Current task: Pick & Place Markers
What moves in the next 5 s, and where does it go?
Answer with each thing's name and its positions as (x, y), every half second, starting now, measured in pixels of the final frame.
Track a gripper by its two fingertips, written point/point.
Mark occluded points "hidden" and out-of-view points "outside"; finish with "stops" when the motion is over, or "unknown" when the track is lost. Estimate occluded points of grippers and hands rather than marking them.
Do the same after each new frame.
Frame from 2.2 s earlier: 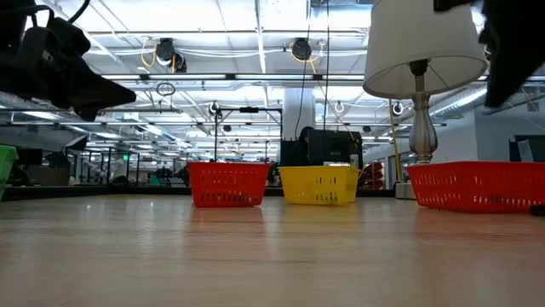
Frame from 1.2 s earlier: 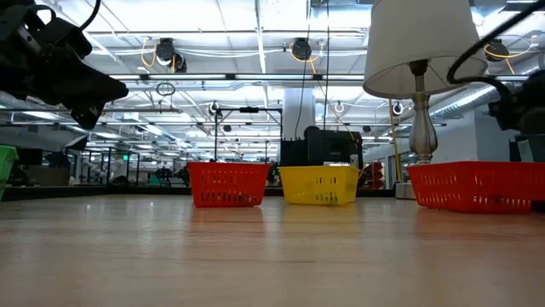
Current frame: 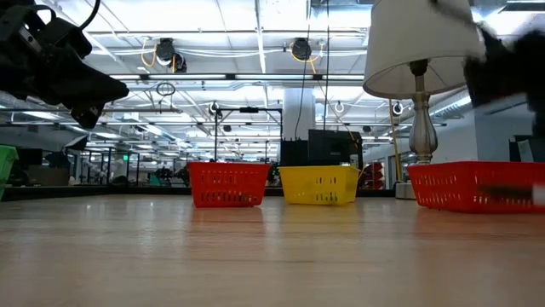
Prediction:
black-capped white marker: (535, 194) (415, 16) (451, 107) (488, 197) (488, 201) stops
robot's left gripper: (129, 91)/(126, 87) (129, 90)/(127, 86) (132, 93)/(130, 89) (135, 95)/(133, 92) (140, 56)/(140, 55) (140, 33)/(139, 33) (138, 43)/(138, 43) (131, 57)/(131, 57) (131, 74)/(131, 74) (132, 72)/(131, 71) (133, 70)/(131, 68)
robot's right gripper: outside (426, 26)/(425, 29) (461, 112)/(460, 112) (503, 169)/(498, 168) (442, 109)/(430, 112) (432, 4)/(431, 5) (433, 28)/(433, 28) (453, 27)/(453, 27) (443, 56)/(443, 56) stops

